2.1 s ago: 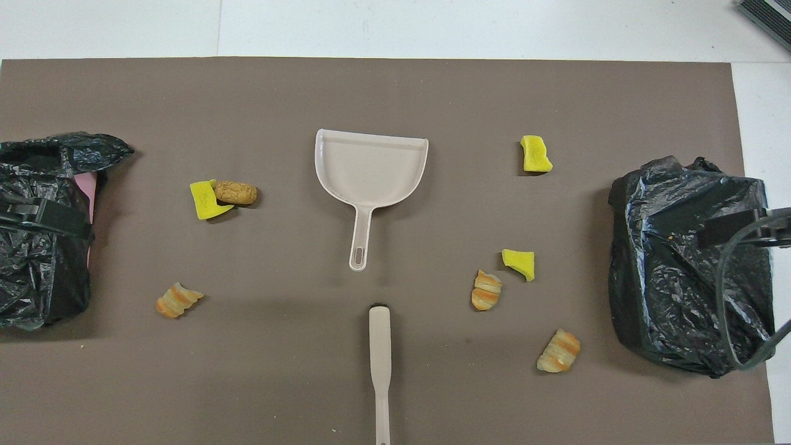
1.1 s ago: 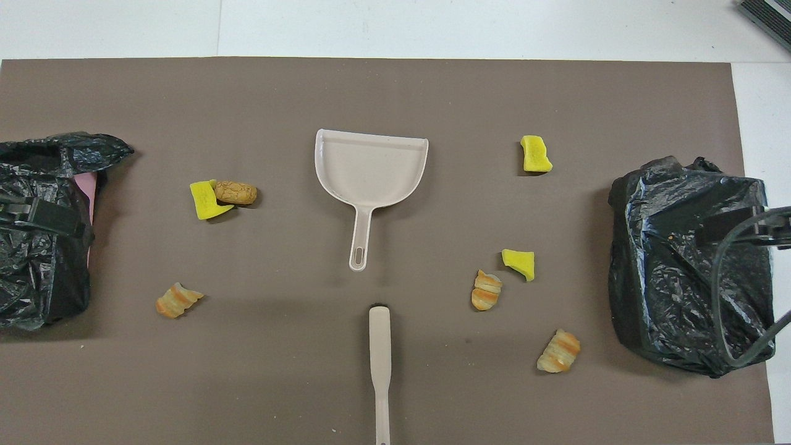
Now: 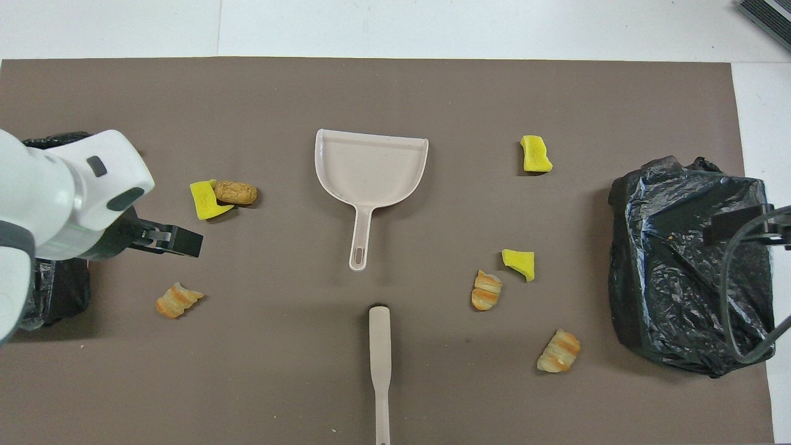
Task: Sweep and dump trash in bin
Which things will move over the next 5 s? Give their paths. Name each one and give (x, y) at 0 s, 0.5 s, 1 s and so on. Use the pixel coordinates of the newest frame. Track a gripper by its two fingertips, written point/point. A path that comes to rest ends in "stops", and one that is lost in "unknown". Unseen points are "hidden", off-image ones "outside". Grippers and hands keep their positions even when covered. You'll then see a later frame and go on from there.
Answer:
beige hand brush: (381, 378) (381, 378) (381, 378) (381, 378) (381, 378) (381, 378) (381, 378) (381, 378) (381, 378) (383, 377) (358, 362)
robot's left gripper: (189, 245)/(126, 236) (284, 278)/(224, 272) (357, 320)/(302, 314) (395, 369)/(344, 362) (411, 407)/(363, 399) (408, 412)/(362, 404) (403, 410)/(363, 405) (399, 409)/(366, 405) (396, 409)/(369, 405) (388, 409)/(375, 407) (366, 387)/(353, 387)
robot's right gripper: (787, 240)/(711, 237) (783, 236)/(708, 232) (719, 217)/(651, 212) (623, 208)/(563, 200) (500, 214)/(447, 202) (411, 215)/(366, 201) (380, 221)/(336, 209) (375, 226)/(339, 217) (369, 219)/(355, 215) (380, 211)/(364, 210) (404, 206)/(390, 211)

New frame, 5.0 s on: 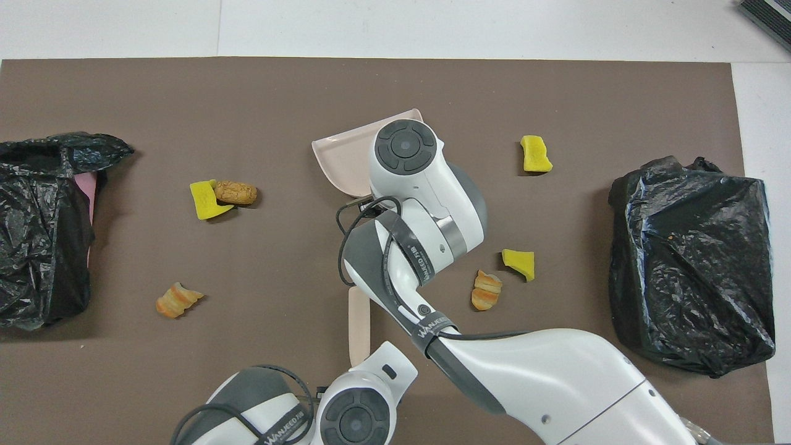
beige dustpan: (379, 167) (387, 172) (394, 182) (398, 190) (400, 196) (405, 202) (418, 209) stops
beige hand brush: (360, 363) (309, 320) (244, 297) (191, 300) (168, 340) (183, 332) (218, 289) (245, 261) (236, 231) (164, 220) (177, 223)
striped croissant piece: (178, 299) (178, 299) hidden hidden hidden hidden (235, 247) (273, 229) (287, 220) stops
robot's left gripper: (367, 388)/(354, 388) (318, 341)/(304, 343) (243, 290)/(228, 293) (199, 320)/(185, 325) (181, 361)/(166, 369) (199, 351)/(186, 358) (234, 306)/(221, 311) (271, 282)/(258, 285) (247, 253)/(233, 256) (171, 244)/(158, 246) (182, 246)/(169, 248)
robot's right gripper: (403, 206)/(389, 210) (430, 197)/(420, 207) (449, 186)/(445, 200) (452, 182)/(451, 197) (455, 184)/(455, 199) (463, 188)/(464, 203) (475, 190)/(477, 204) stops

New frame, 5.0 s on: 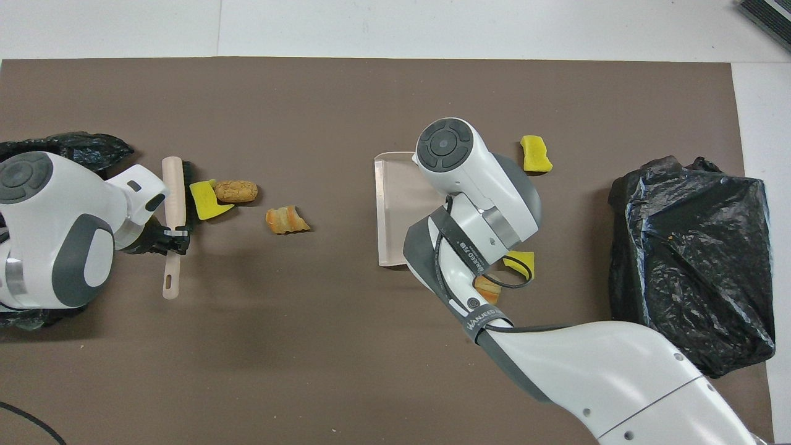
beige hand brush: (174, 222) (237, 230) (308, 245) (357, 249) (363, 234) (340, 233) (348, 255) (386, 263) (371, 241) (344, 209) (343, 187)
yellow sponge piece: (209, 200) (264, 209) (331, 217) (383, 222) (407, 222) (407, 222) (412, 217) (423, 206) stops
brown nugget: (236, 193) (286, 195) (345, 188) (371, 180) (378, 176) stops
striped croissant piece: (287, 220) (305, 227) (345, 245) hidden hidden (379, 248) (387, 243) (406, 234) stops
robot's left gripper: (180, 246)/(167, 248) (242, 253)/(229, 254) (320, 268)/(307, 270) (393, 283)/(381, 285) (380, 251)/(369, 254) (350, 253)/(338, 257) (353, 279)/(341, 283) (403, 290)/(391, 293) (391, 260)/(379, 264) (353, 234)/(342, 238) (363, 208)/(352, 212)

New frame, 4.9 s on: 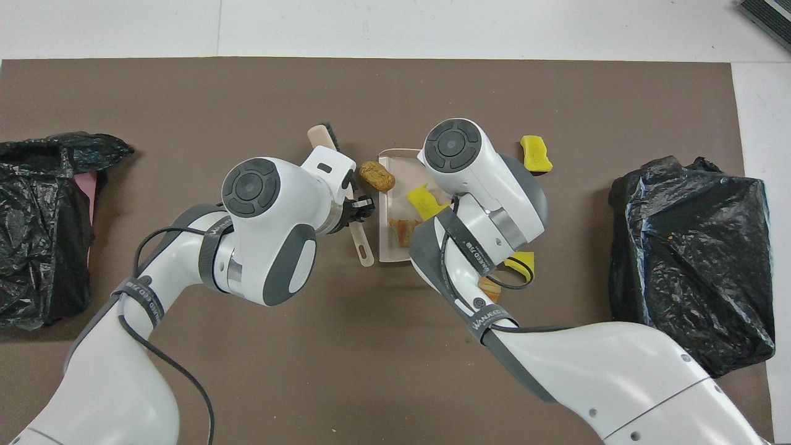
beige dustpan: (423, 206) (423, 206) (423, 206) (427, 201) (428, 200) (426, 186) (493, 155) (620, 186) (721, 249) (755, 272) (747, 271)
beige hand brush: (342, 190) (348, 173) (369, 180) (359, 184) (337, 190) (312, 236) (319, 309) (324, 336) stops
yellow sponge piece: (425, 203) (425, 203) (425, 203) (431, 201) (432, 200) (430, 187) (497, 162) (624, 195) (726, 258) (765, 275) (746, 270)
brown nugget: (378, 176) (372, 176) (387, 183) (394, 190) (395, 190) (393, 175) (455, 145) (581, 174) (683, 238) (717, 260) (680, 260)
striped croissant piece: (408, 231) (408, 231) (408, 231) (410, 227) (410, 226) (408, 212) (467, 188) (588, 224) (688, 286) (729, 306) (714, 308)
robot's left gripper: (360, 214)/(349, 218) (360, 199)/(349, 200) (378, 207)/(366, 207) (379, 212)/(367, 214) (352, 212)/(340, 215) (321, 256)/(308, 259) (327, 328)/(314, 330) (332, 364)/(319, 365) (340, 323)/(293, 333) (311, 246)/(266, 261) (281, 198)/(234, 210)
robot's right gripper: (482, 193)/(482, 207) (482, 192)/(482, 207) (482, 192)/(482, 207) (484, 191)/(484, 205) (486, 190)/(486, 204) (483, 180)/(482, 194) (554, 158)/(552, 175) (704, 190)/(701, 209) outside outside outside

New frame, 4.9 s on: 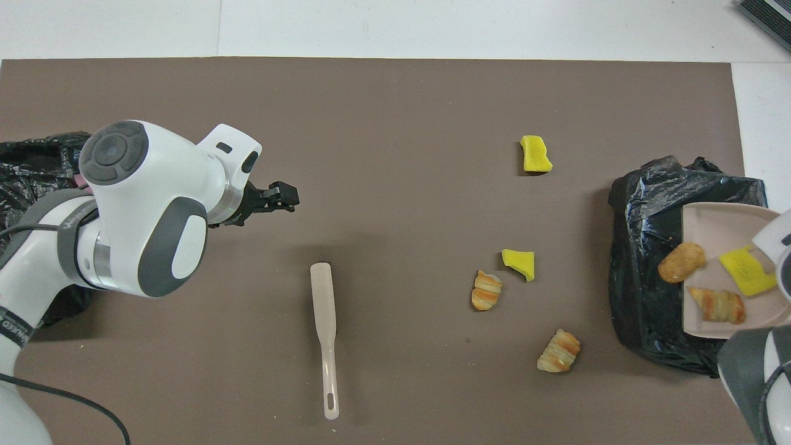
beige dustpan: (745, 271) (753, 272) (750, 269) (746, 268) (762, 262) (767, 254) (702, 218) (610, 173) (504, 133) (417, 134) (356, 149)
yellow sponge piece: (748, 271) (737, 269) (721, 265) (703, 266) hidden (700, 281) (700, 281) hidden (700, 281) stops
brown nugget: (682, 262) (672, 253) (667, 248) (667, 248) (667, 248) (667, 248) hidden (667, 248) stops
striped croissant piece: (718, 305) (694, 318) (682, 324) hidden (682, 324) (682, 324) (682, 324) hidden (682, 324) stops
robot's left gripper: (289, 205)/(243, 218) (239, 189)/(189, 195) (208, 189)/(156, 190) (169, 185)/(112, 189) (121, 194)/(60, 202) (96, 204)/(28, 208) (85, 209)/(15, 213) (72, 213)/outside (66, 213)/outside stops
robot's right gripper: outside outside outside outside outside outside outside (676, 228)/(659, 239) (539, 185)/(521, 190) (423, 192)/(407, 193) (364, 207)/(349, 207)

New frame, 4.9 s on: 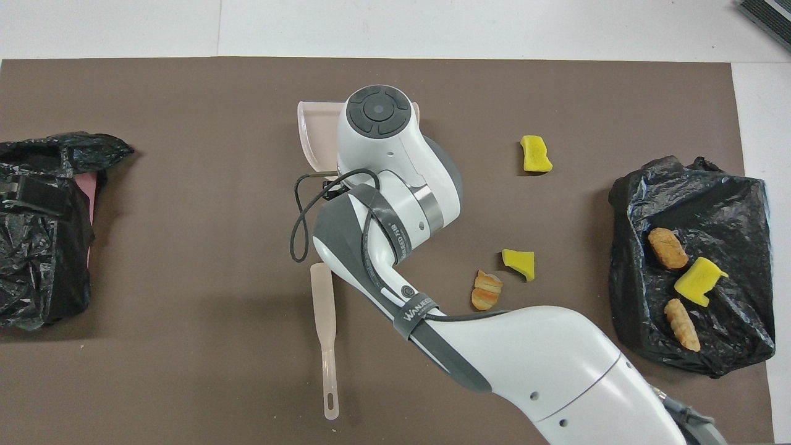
beige dustpan: (358, 148) (344, 153) (330, 156) (326, 162) stops
beige hand brush: (326, 336) (326, 336) (326, 336) (326, 336) (326, 336) (326, 336) (326, 336) (326, 336) (331, 338) (387, 358) (452, 370)
robot's left gripper: (62, 213)/outside (62, 213)/outside (62, 213)/outside (61, 213)/outside (61, 213)/outside (61, 213)/outside (63, 213)/outside (62, 213)/outside (62, 213)/outside (62, 213)/outside (127, 200)/(60, 196)
robot's right gripper: (370, 205)/(354, 205) (353, 208)/(337, 207) (340, 213)/(325, 212) (339, 209)/(322, 208) (345, 209)/(313, 208) (345, 277)/(308, 278) (353, 346)/(319, 352) (349, 367)/(317, 374) (339, 379)/(314, 383) (360, 407)/(346, 407) (465, 432)/(451, 430)

